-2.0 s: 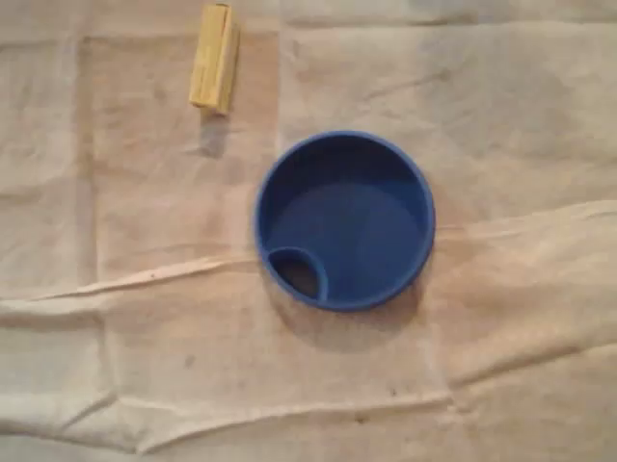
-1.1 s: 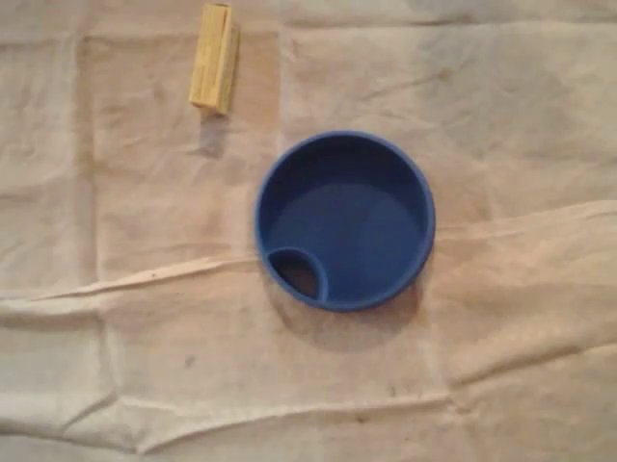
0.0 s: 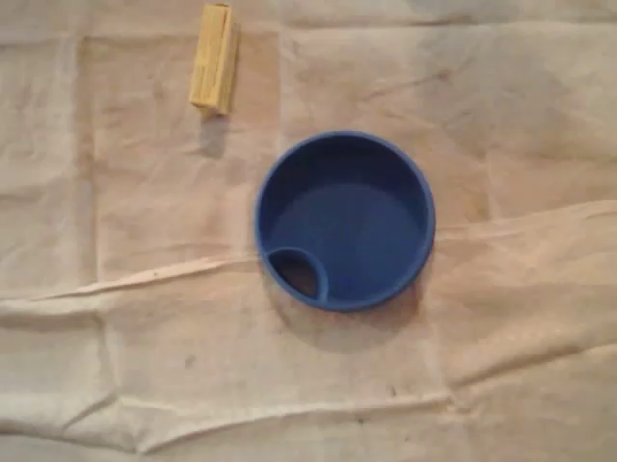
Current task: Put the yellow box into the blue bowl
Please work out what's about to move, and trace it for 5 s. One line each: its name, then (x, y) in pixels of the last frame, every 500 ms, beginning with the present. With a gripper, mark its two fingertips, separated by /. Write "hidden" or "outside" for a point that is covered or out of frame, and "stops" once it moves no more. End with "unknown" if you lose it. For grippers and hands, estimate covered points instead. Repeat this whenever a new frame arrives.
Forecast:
black robot gripper: outside outside outside (445, 48)/(456, 55) outside outside outside outside (178, 0)/(262, 3) (173, 8)/(253, 16) (182, 19)/(259, 25)

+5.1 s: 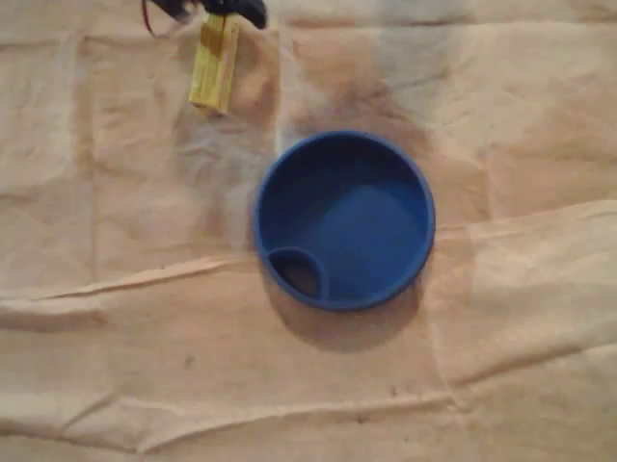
yellow box: (213, 58) (213, 58) (213, 58) (213, 58) (211, 62) (228, 71) (281, 80) (335, 96) (354, 139) (325, 184) (346, 188)
black robot gripper: (184, 21)/(261, 27) (183, 26)/(260, 33) (181, 32)/(258, 39) (184, 32)/(252, 39) (200, 27)/(236, 32) (226, 32)/(258, 40) (286, 35)/(316, 45) (347, 46)/(377, 62) (371, 94)/(401, 116) (347, 146)/(371, 167) (340, 160)/(389, 180)

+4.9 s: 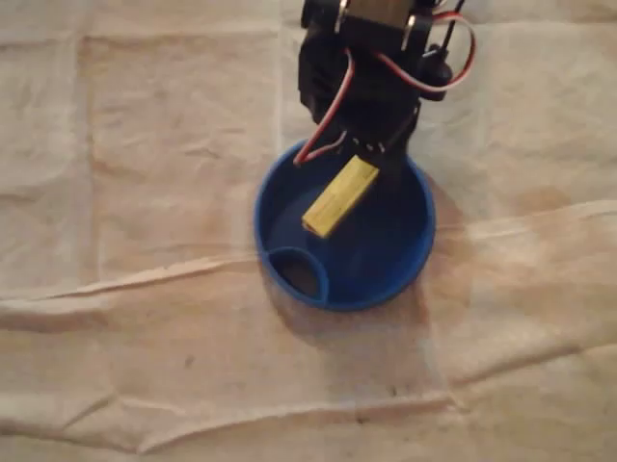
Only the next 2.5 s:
black robot gripper: (339, 160)/(391, 180) (340, 161)/(380, 181) (336, 141)/(349, 162) outside outside outside

